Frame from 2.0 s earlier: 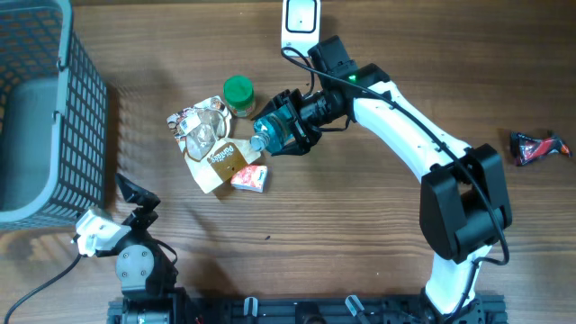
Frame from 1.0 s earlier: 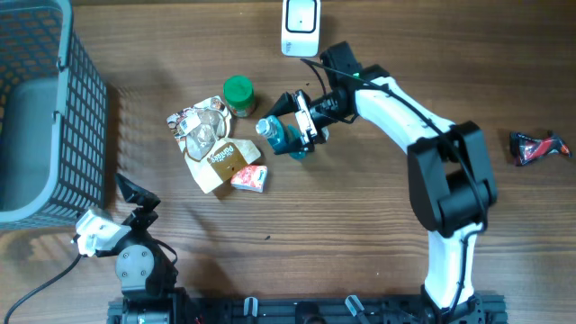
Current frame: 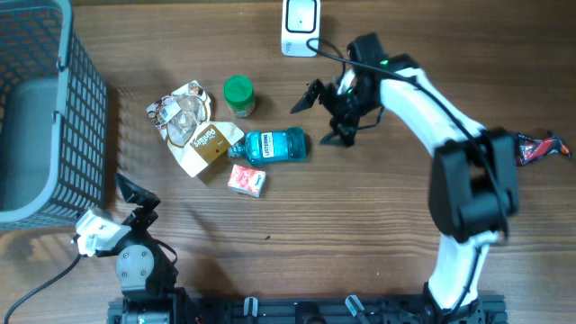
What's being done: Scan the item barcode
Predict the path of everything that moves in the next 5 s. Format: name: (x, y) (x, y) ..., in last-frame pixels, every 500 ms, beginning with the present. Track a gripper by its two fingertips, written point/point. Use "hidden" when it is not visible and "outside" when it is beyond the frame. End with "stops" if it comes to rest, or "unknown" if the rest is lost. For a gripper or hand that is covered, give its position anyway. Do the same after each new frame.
blue mouthwash bottle: (270, 146) (270, 146) (270, 146) (270, 146) (270, 146) (269, 151) (275, 164) (275, 164) (256, 144) (246, 141) (240, 137)
robot's right gripper: (295, 108)/(323, 136) (286, 131)/(324, 110) (266, 157)/(289, 120) (245, 159)/(262, 121) (226, 166)/(235, 130) (237, 155)/(247, 130) (238, 161)/(244, 143) (240, 154)/(244, 143) (223, 123)/(229, 112) (237, 137)/(245, 126) (221, 118)/(228, 107)

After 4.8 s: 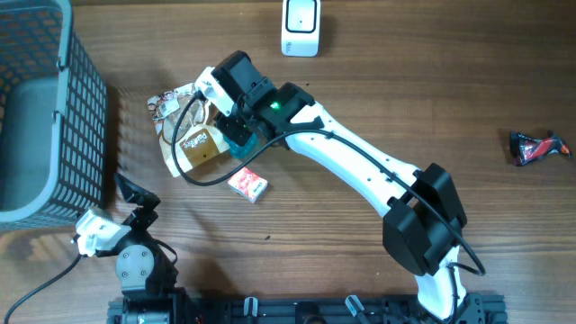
robot's right gripper: (221, 119)/(229, 109) (222, 124)/(234, 109) (212, 125)/(245, 93) (215, 102)/(264, 115) (217, 111)/(253, 141) (223, 124)/(251, 145) (223, 126)/(253, 143) (223, 124)/(255, 138) (224, 126)/(256, 138) (226, 120)/(269, 133) (220, 119)/(264, 129)

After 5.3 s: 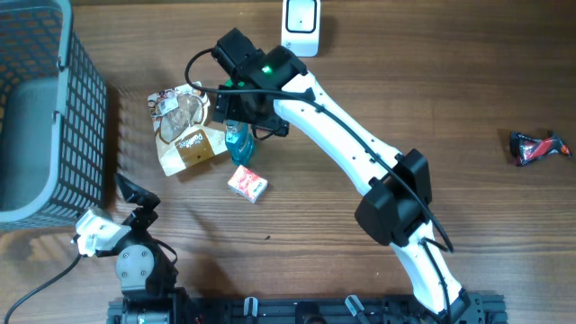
blue mouthwash bottle: (239, 141) (239, 141) (238, 141) (237, 141) (236, 142) (242, 107) (248, 83) (252, 77) hidden hidden hidden
robot's right gripper: (224, 118)/(268, 127) (217, 120)/(252, 124) (221, 129)/(250, 133) (230, 129)/(245, 132) (233, 128)/(248, 131) (257, 92)/(266, 97) (260, 70)/(263, 75) (269, 52)/(279, 53) (278, 28)/(293, 24) outside outside

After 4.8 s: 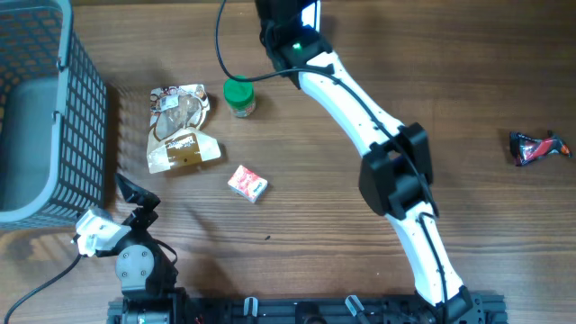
blue mouthwash bottle: hidden (318, 0) (310, 0) (309, 0) (361, 0) (449, 30) (510, 94) (531, 148) (518, 169) stops
black and red wrapper: (538, 148) (538, 148) (538, 148) (538, 148) (538, 148) (538, 148) (538, 148) (538, 148) hidden (574, 138) (574, 138)
robot's right gripper: outside outside outside (278, 4)/outside outside (432, 10)/(445, 5) (532, 87)/(547, 94) (554, 107)/outside (387, 43)/(427, 73) (242, 63)/(258, 104) (233, 76)/(241, 115)

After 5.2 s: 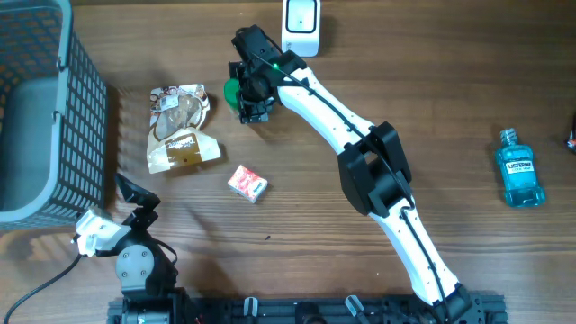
green-lidded jar: (239, 97) (254, 103) (296, 99) hidden (301, 76) (306, 85) (322, 34) hidden hidden hidden (428, 74)
robot's right gripper: (233, 82)/(241, 116) (245, 99)/(259, 122) (289, 91)/(315, 104) (285, 33)/(314, 38) (290, 73)/(320, 79) (287, 89)/(314, 111) outside/(328, 11) outside (294, 2)/(320, 8) (302, 15)/(330, 20) (442, 70)/(466, 92)

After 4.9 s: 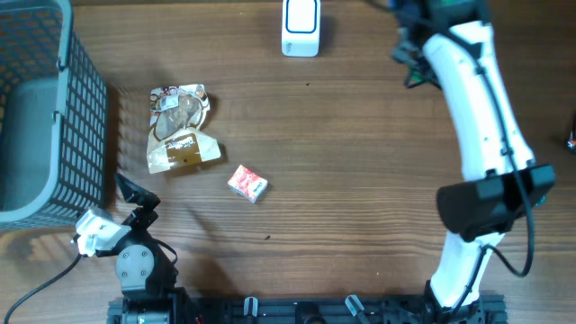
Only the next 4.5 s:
blue mouthwash bottle: (518, 169) (516, 174) (515, 179) stops
green-lidded jar: (419, 68) (465, 96) (510, 124) (546, 146) stops
small red and white packet: (248, 184) (248, 184) (248, 184) (248, 184) (248, 184) (248, 184) hidden hidden hidden (258, 34)
robot's right gripper: (418, 59)/(446, 77) (526, 106)/(531, 133) (561, 123)/(563, 163) (403, 52)/(428, 99) (234, 144)/(264, 176) (233, 170)/(267, 191) (226, 178)/(258, 200) (231, 175)/(257, 193) (239, 170)/(260, 179) (252, 53)/(283, 44)

